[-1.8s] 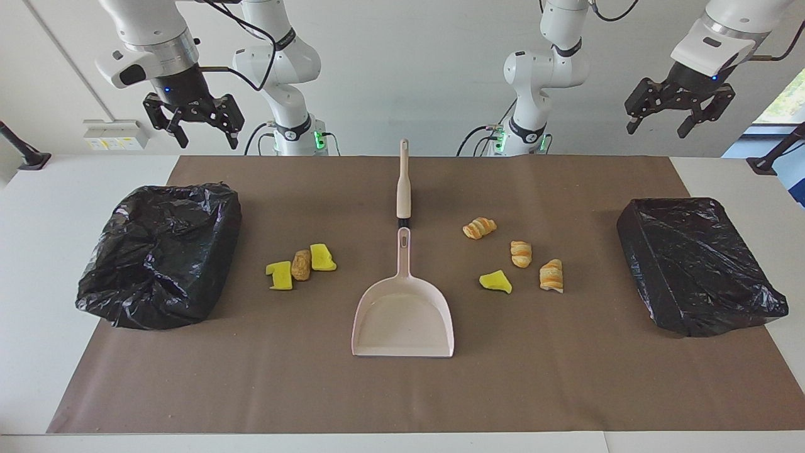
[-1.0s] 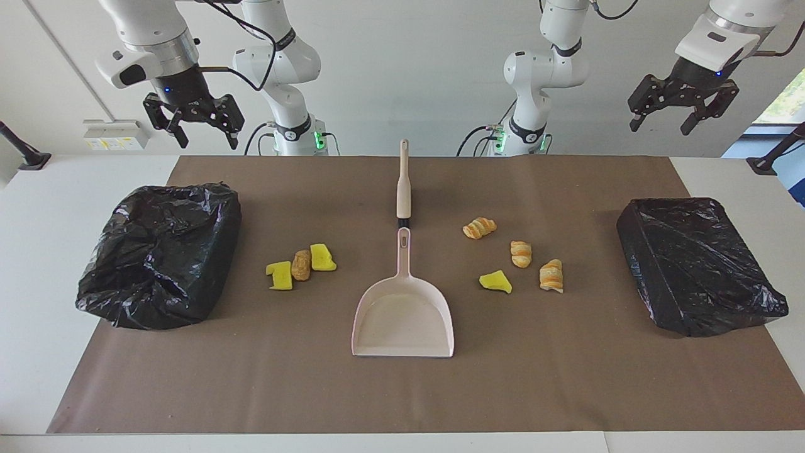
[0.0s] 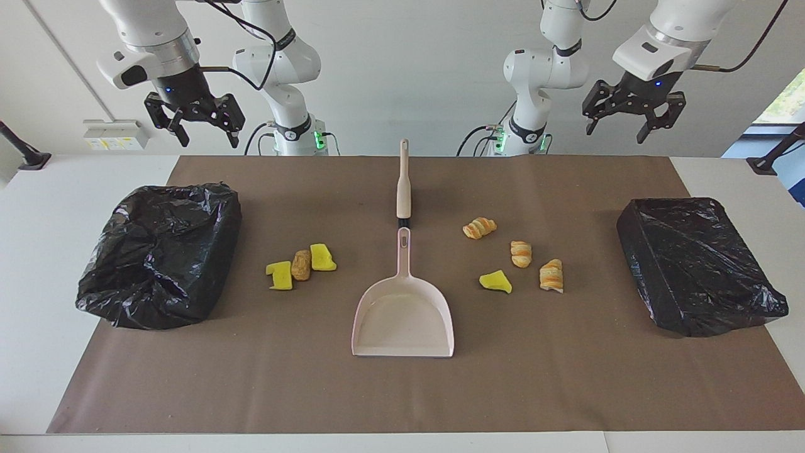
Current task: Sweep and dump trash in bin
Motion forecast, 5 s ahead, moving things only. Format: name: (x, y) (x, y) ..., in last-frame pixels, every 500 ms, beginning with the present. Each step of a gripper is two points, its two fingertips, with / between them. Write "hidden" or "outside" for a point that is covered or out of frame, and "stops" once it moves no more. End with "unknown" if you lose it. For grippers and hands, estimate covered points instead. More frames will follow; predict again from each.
pink dustpan: (402, 310) (402, 310) (402, 310) (402, 310) (402, 310) (402, 310) (403, 310) (399, 309) (376, 284) (359, 253) (367, 248)
beige hand brush: (404, 187) (404, 187) (404, 187) (404, 187) (404, 187) hidden hidden hidden (405, 188) (414, 191) (461, 210)
robot's left gripper: (591, 132)/(638, 139) (515, 141)/(556, 150) (468, 144)/(505, 152) (428, 144)/(460, 150) (394, 151)/(424, 155) (388, 150)/(417, 153) (391, 155)/(416, 157) (394, 160)/(415, 160) (399, 162)/(410, 162) (408, 164)/(416, 164) (439, 179)/(448, 179)
robot's right gripper: (188, 144)/(234, 145) (217, 177)/(261, 179) (268, 254)/(306, 257) (346, 263)/(384, 265) (370, 261)/(407, 261) (379, 260)/(414, 258) (386, 260)/(408, 258) (376, 267)/(387, 264) (326, 237)/(337, 229) (304, 221)/(312, 211) (300, 222)/(307, 213)

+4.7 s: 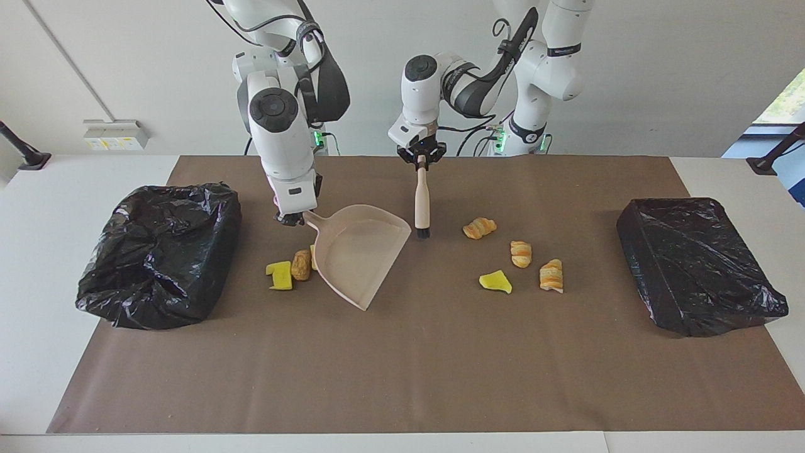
pink dustpan: (356, 252) (374, 246) (392, 240) (403, 243) (410, 241) (413, 238) stops
beige hand brush: (423, 196) (486, 219) (550, 241) (556, 239) (532, 236) (478, 228) (442, 214) (461, 205) (491, 201) (473, 205) (447, 207)
striped toy croissant: (479, 228) (479, 228) (479, 228) (479, 228) (479, 228) (475, 224) (474, 223) (474, 223) (472, 223) (463, 224) (445, 225)
small toy croissant: (521, 254) (521, 254) (521, 254) (521, 254) (505, 252) (465, 244) (419, 232) (410, 229) stops
plump toy croissant: (551, 276) (551, 276) (551, 276) (551, 276) (526, 274) (465, 267) (425, 256) (421, 252) stops
yellow and green sponge piece: (496, 282) (496, 282) (496, 282) (496, 282) (488, 281) (443, 269) (405, 253) stops
robot's left gripper: (416, 169)/(425, 169) (462, 182)/(471, 181) (528, 209)/(537, 207) (547, 210)/(555, 208) (515, 207)/(524, 205) (469, 201)/(478, 202) (439, 185)/(447, 188) (461, 172)/(469, 173) (476, 170)/(484, 168) (456, 180)/(464, 179) (434, 181)/(442, 181)
robot's right gripper: (301, 222)/(308, 213) (307, 221)/(314, 211) (344, 214)/(351, 206) (356, 220)/(362, 212) (366, 223)/(370, 214) (368, 218)/(373, 210) (368, 217)/(373, 209) (368, 218)/(373, 209) (367, 224)/(369, 214) stops

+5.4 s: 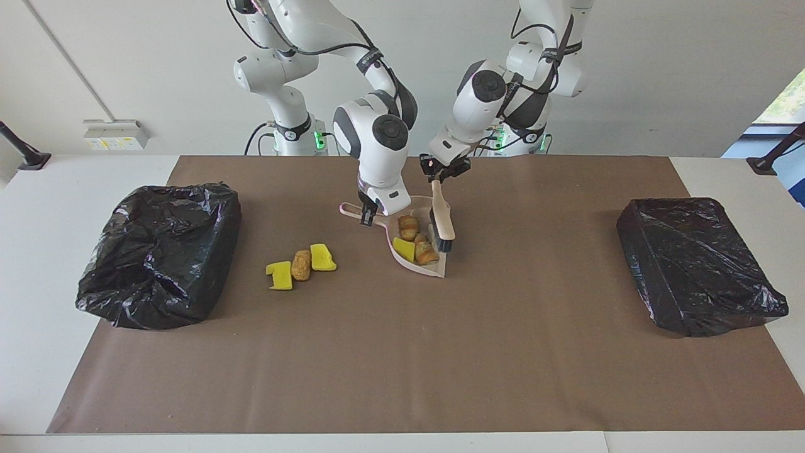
pink dustpan: (410, 233) (408, 233) (360, 238) (280, 243) (185, 232) (135, 216) (127, 212) (114, 198) (118, 194) (135, 197) (126, 188)
beige hand brush: (440, 210) (465, 206) (469, 202) (466, 196) (456, 186) (445, 175) (428, 165) (419, 169) (412, 171) stops
striped toy croissant: (439, 225) (436, 226) (389, 231) (313, 236) (222, 226) (183, 217) (200, 210) (207, 208) stops
small toy croissant: (407, 226) (406, 226) (360, 231) (283, 235) (190, 224) (153, 214) (205, 233) stops
plump toy croissant: (425, 249) (422, 250) (369, 256) (284, 262) (190, 250) (154, 238) (183, 244) stops
yellow and green sponge piece: (404, 249) (402, 249) (346, 253) (257, 255) (161, 244) (124, 233) (159, 234) (143, 223) (151, 220) (176, 228) (182, 231)
robot's left gripper: (430, 181)/(439, 182) (456, 172)/(465, 172) (460, 169)/(469, 170) (458, 164)/(467, 165) (446, 155)/(455, 155) (437, 144)/(445, 144) (415, 139)/(423, 138) (406, 147)/(414, 146) (401, 152)/(418, 151) (425, 179)/(458, 180) (496, 181)/(537, 186)
robot's right gripper: (366, 224)/(368, 214) (365, 224)/(368, 214) (325, 220)/(330, 210) (229, 217)/(238, 208) (119, 204)/(129, 194) (62, 194)/(69, 183) (62, 200)/(64, 187) (38, 170)/(42, 157) (62, 166)/(68, 154) (83, 168)/(88, 157) (72, 155)/(78, 144)

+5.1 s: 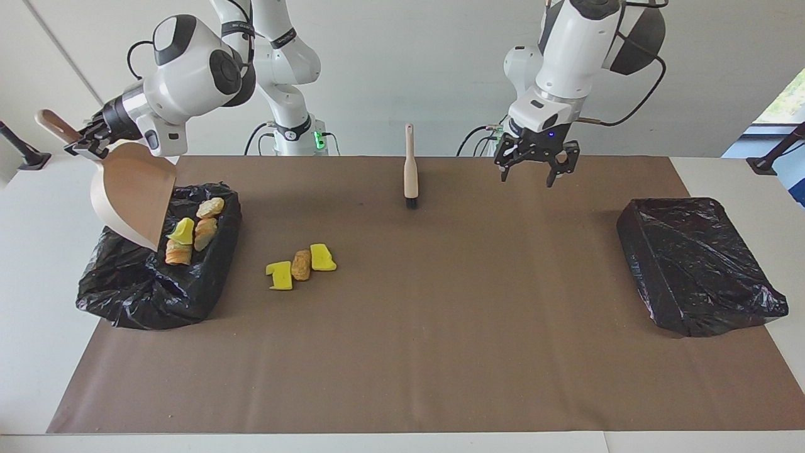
pink dustpan: (125, 186) (180, 181) (257, 212) (336, 255) (399, 295) (404, 313) stops
robot's left gripper: (507, 179)/(549, 184) (582, 146)/(630, 151) (603, 143)/(650, 148) (630, 139)/(679, 143) (635, 140)/(685, 145) (636, 140)/(686, 144) (636, 140)/(686, 144) (636, 140)/(687, 144) (628, 142)/(679, 147) (535, 191)/(582, 203) (453, 227)/(492, 240)
robot's right gripper: (70, 150)/(76, 139) (121, 131)/(130, 124) (204, 164)/(216, 159) (317, 199)/(330, 196) (392, 242)/(404, 241) (406, 260)/(417, 261) (405, 253)/(429, 254) (377, 196)/(413, 198) (388, 156)/(420, 156) (395, 150)/(424, 150) (397, 150)/(425, 151)

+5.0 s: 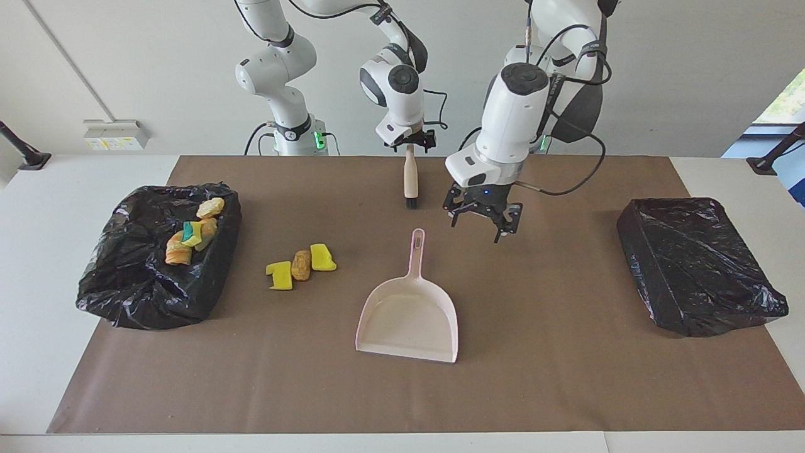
pink dustpan: (409, 312) (409, 312) (409, 312) (409, 313) (407, 315) (416, 311) (434, 303) (444, 288) (437, 274) (437, 263) (438, 260)
beige hand brush: (410, 170) (410, 170) (387, 176) (356, 184) (312, 203) (289, 223) (296, 235) (274, 236) (296, 231) (333, 227) (375, 220)
notched yellow sponge piece: (279, 274) (279, 274) (279, 274) (279, 274) (279, 274) (289, 273) (308, 270) (289, 271) (305, 262) (342, 257) (390, 258)
brown toy potato: (301, 264) (301, 264) (301, 264) (301, 264) (301, 264) (308, 261) (323, 256) (331, 253) (333, 253) (359, 253) (407, 255)
yellow sponge piece: (322, 257) (322, 257) (322, 257) (322, 257) (322, 257) (327, 253) (337, 245) (342, 242) (344, 242) (368, 238) (402, 237)
robot's left gripper: (455, 226)/(494, 240) (415, 249)/(451, 259) (399, 252)/(433, 260) (404, 256)/(430, 262) (415, 261)/(427, 264) (420, 264)/(432, 267) (459, 252)/(470, 258) (489, 252)/(495, 262) (483, 250)/(487, 260) (482, 239)/(486, 248) (483, 239)/(486, 249)
robot's right gripper: (397, 150)/(425, 151) (403, 151)/(418, 152) (400, 149)/(408, 149) (367, 154)/(375, 154) (309, 175)/(319, 176) (255, 202)/(264, 202) (274, 215)/(283, 215) (273, 202)/(283, 202) (287, 198)/(296, 198) (330, 196)/(339, 195) (374, 196)/(383, 195)

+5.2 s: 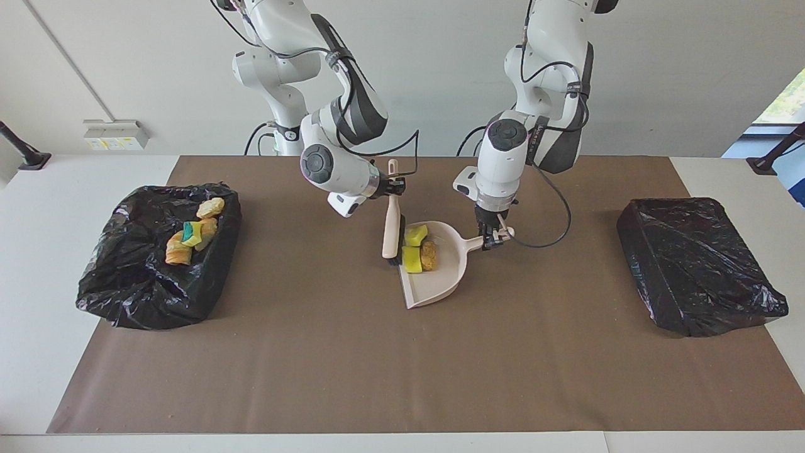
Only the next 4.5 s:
pink dustpan: (438, 260) (438, 260) (438, 260) (438, 260) (442, 263) (476, 272) (556, 270) (668, 244) (732, 233) (762, 236)
beige hand brush: (392, 216) (372, 220) (366, 224) (393, 218) (384, 201) (385, 181) (390, 176) stops
notched yellow sponge piece: (411, 259) (410, 259) (407, 259) (420, 258) (426, 261) (456, 272) (535, 270) (647, 243) (706, 235) (727, 243)
brown toy potato: (429, 255) (430, 255) (430, 255) (440, 255) (450, 256) (483, 264) (563, 261) (672, 233) (726, 222) (745, 226)
yellow sponge piece: (416, 237) (419, 239) (419, 239) (425, 238) (430, 240) (460, 249) (535, 246) (639, 219) (694, 211) (715, 219)
robot's left gripper: (483, 240)/(486, 249) (483, 240)/(486, 250) (483, 240)/(486, 250) (483, 241)/(486, 250) (484, 241)/(488, 251) (515, 250)/(520, 260) (601, 246)/(608, 256) (716, 207)/(728, 216) (794, 187)/outside outside
robot's right gripper: (390, 194)/(399, 192) (362, 189)/(371, 187) (348, 200)/(357, 199) (390, 191)/(399, 190) (369, 173)/(378, 172) (386, 151)/(395, 152) (389, 158)/(397, 158) (392, 161)/(403, 162) (379, 175)/(410, 176) (336, 178)/(372, 182)

